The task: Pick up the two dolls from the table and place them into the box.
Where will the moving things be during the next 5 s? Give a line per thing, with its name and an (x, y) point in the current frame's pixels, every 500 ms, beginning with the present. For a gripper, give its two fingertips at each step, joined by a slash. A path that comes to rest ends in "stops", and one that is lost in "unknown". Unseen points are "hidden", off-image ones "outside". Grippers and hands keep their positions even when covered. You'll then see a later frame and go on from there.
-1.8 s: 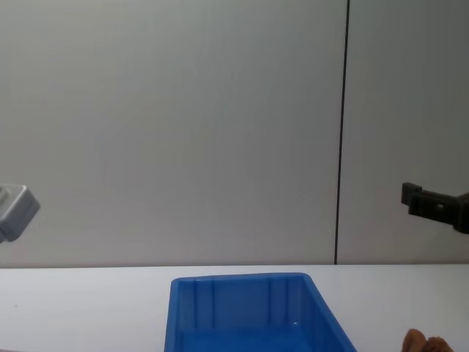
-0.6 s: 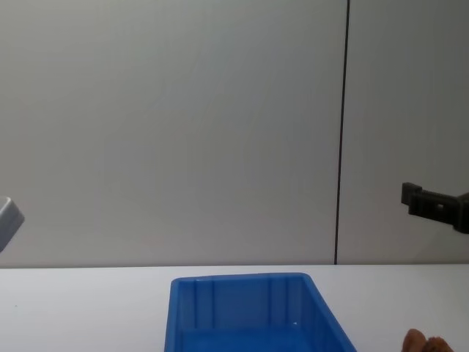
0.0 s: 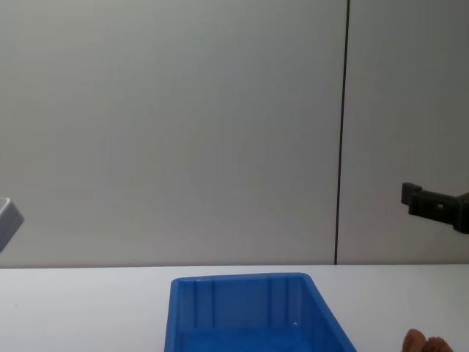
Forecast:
blue toy duck: hidden (66, 351) (62, 316) (67, 276) (111, 233) (167, 226) (228, 243) (266, 257) hidden hidden hidden
left gripper: outside outside outside (49, 288)/(59, 293) (95, 245)/(105, 250) (152, 237)/(161, 242) (212, 252)/(221, 258) (245, 262)/(261, 270) (238, 253)/(268, 264) (230, 243)/(276, 258) (200, 225)/(249, 236)

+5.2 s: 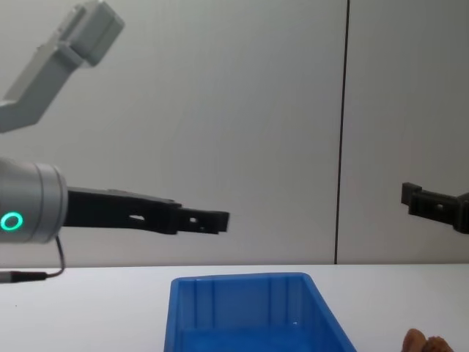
brown toy lion: (427, 347) (427, 347) (427, 347) (427, 347) (427, 347) (427, 347) (427, 347) (427, 347) (426, 347) (423, 347) (414, 346)
left gripper: (179, 213)/(226, 221) (128, 207)/(168, 215) (74, 207)/(109, 215) (38, 209)/(71, 218) (26, 210)/(58, 219) (18, 210)/(50, 219) stops
right gripper: (406, 194)/(468, 180) (407, 194)/(468, 180) (425, 199)/(468, 184) (447, 231)/(468, 214) (455, 287)/(468, 268) (454, 328)/(468, 308) (438, 344)/(468, 327) (417, 351)/(468, 340) (400, 351)/(463, 341) (392, 351)/(447, 349) (398, 351)/(431, 351)

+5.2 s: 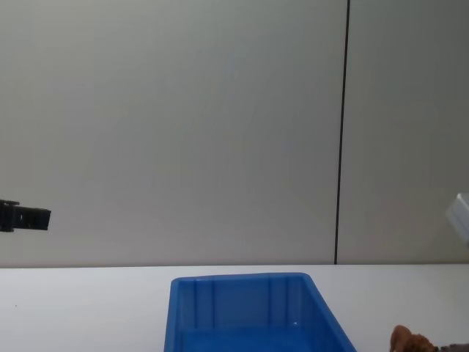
brown toy lion: (411, 345) (405, 345) (397, 299) (376, 272) (345, 259) (314, 246) (291, 287) (274, 337) (262, 351) stops
right gripper: (399, 351)/(425, 351) (396, 351)/(415, 351) (384, 311)/(405, 305) (361, 286)/(382, 278) (330, 270)/(350, 264) (298, 255)/(318, 250) (270, 252)/(299, 247) (252, 251)/(292, 246) (245, 241)/(291, 237) (300, 204)/(344, 203) (383, 209)/(427, 209)

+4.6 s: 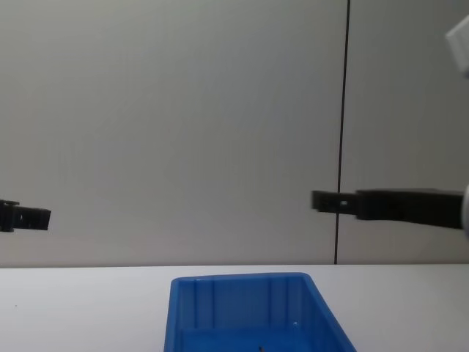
pink toy pig: hidden hidden hidden hidden hidden hidden hidden hidden (468, 329) (453, 278) (396, 233)
right gripper: (315, 201)/(359, 200) (399, 211)/(444, 211) outside outside outside outside outside outside outside (433, 262)/(450, 264) (379, 228)/(395, 231)

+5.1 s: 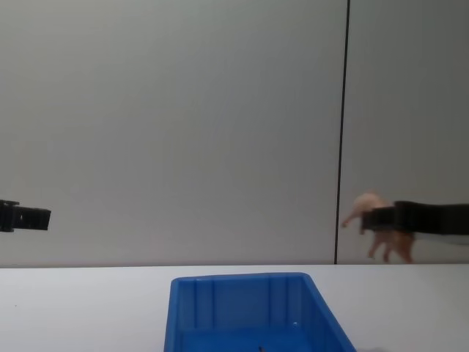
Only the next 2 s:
pink toy pig: (383, 225) (325, 258) (268, 346) (256, 349) (256, 349)
right gripper: (365, 220)/(382, 223) (306, 254)/(324, 255) (266, 290)/(292, 288) (246, 302)/(288, 297) (257, 257)/(302, 255)

